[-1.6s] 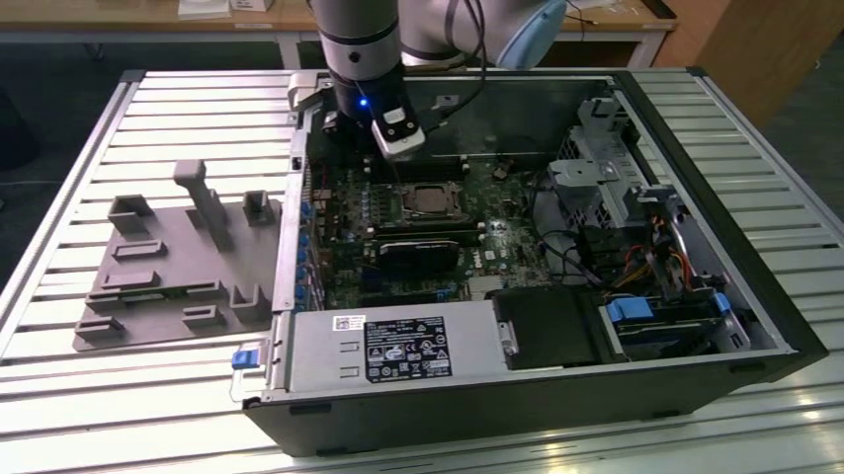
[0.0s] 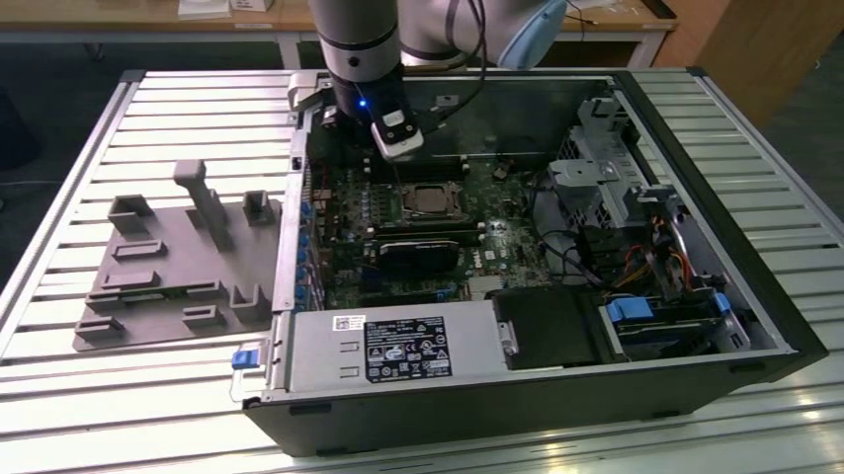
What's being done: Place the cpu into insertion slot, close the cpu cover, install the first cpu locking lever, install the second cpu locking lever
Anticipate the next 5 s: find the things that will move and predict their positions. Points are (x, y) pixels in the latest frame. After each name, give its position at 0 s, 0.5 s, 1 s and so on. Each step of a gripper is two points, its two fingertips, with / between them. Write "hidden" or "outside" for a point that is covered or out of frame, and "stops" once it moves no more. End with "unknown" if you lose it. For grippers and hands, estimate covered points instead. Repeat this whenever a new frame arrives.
metal cpu locking lever: (394, 167) (404, 169) (414, 172) (423, 174) stops
gripper: (384, 169)/(384, 169) (390, 169)/(389, 169) (398, 168)/(397, 168) (406, 168)/(406, 168) (408, 168)/(407, 168) (408, 168)/(408, 168) (415, 168)/(414, 168) (419, 168)/(419, 168) (422, 170)/(422, 170) (426, 172)/(426, 172) (429, 174)/(429, 174)

